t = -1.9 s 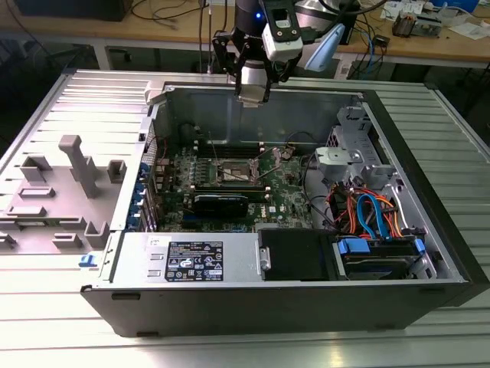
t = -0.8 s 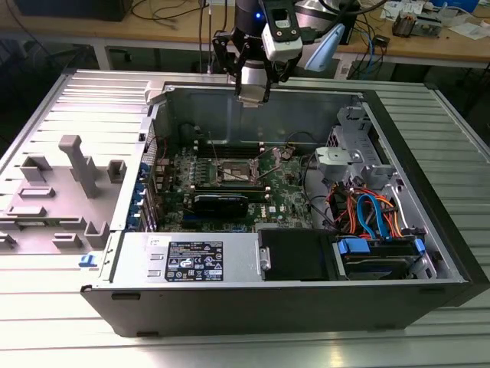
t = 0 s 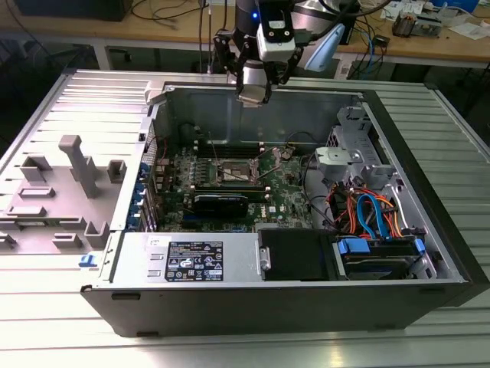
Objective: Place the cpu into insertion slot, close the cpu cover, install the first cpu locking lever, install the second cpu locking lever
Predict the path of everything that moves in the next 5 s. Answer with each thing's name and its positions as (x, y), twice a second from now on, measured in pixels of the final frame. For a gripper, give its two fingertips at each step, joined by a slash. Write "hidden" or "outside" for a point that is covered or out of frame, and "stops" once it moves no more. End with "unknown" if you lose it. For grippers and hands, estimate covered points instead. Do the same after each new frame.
silver CPU chip: (253, 94) (253, 95) (253, 95) (253, 96) (253, 97) (253, 98) (253, 98) (253, 99) (253, 101) (253, 103) (253, 105)
gripper: (265, 99)/(241, 93) (265, 99)/(241, 93) (266, 100)/(242, 94) (266, 102)/(243, 94) (266, 103)/(244, 94) (266, 104)/(245, 95) (266, 105)/(246, 95) (266, 107)/(247, 96) (264, 108)/(246, 97) (264, 111)/(246, 99) (263, 116)/(246, 104)

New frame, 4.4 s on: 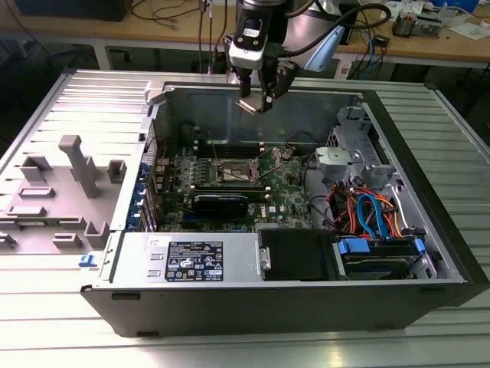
silver CPU chip: (253, 102) (253, 105) (253, 108) (252, 111) (252, 112) (252, 113) (251, 115) (250, 116) (249, 118) stops
gripper: (264, 110)/(246, 98) (264, 115)/(246, 103) (263, 119)/(246, 107) (263, 120)/(246, 108) (263, 120)/(246, 108) (263, 121)/(246, 108) (262, 123)/(246, 110) (261, 126)/(247, 112) (259, 127)/(246, 113) (256, 127)/(243, 113) (254, 129)/(242, 115)

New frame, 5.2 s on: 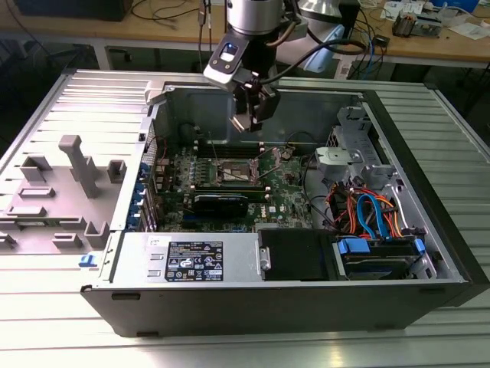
silver CPU chip: (245, 120) (244, 122) (244, 123) (243, 125) (240, 126) (237, 128) (236, 128) (236, 128) (236, 128) stops
gripper: (254, 130)/(242, 116) (253, 132)/(242, 117) (252, 133)/(243, 118) (250, 135)/(243, 120) (247, 137)/(239, 121) (243, 137)/(236, 122) (243, 137)/(236, 122) (243, 137)/(236, 122) (243, 137)/(236, 122) (242, 138)/(237, 123) (241, 142)/(238, 126)

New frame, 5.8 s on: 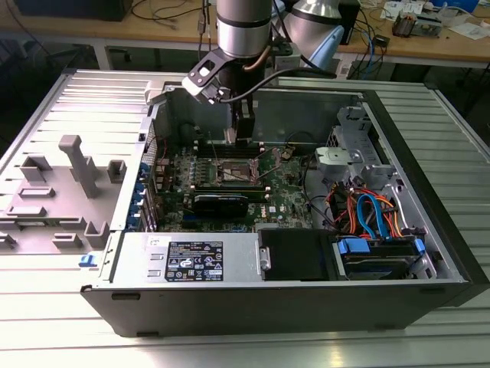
silver CPU chip: (237, 135) (237, 135) (237, 135) (236, 139) (236, 146) (235, 152) (235, 155) (235, 155) (235, 155) (235, 157) (235, 159)
gripper: (241, 146)/(238, 130) (240, 146)/(237, 130) (240, 146)/(237, 130) (240, 146)/(237, 131) (238, 158)/(237, 143) (238, 165)/(237, 150) (238, 166)/(237, 150) (238, 166)/(237, 150) (238, 167)/(236, 151) stops

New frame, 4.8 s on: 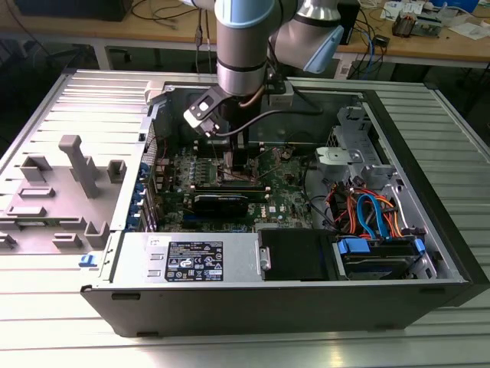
silver CPU chip: (235, 159) (235, 161) (235, 162) (235, 163) (235, 164) (235, 165) stops
gripper: (238, 170)/(236, 154) (238, 171)/(237, 156) (237, 173)/(237, 157) (238, 173)/(237, 157) (238, 174)/(237, 158) (238, 175)/(237, 160) (237, 177)/(236, 162) stops

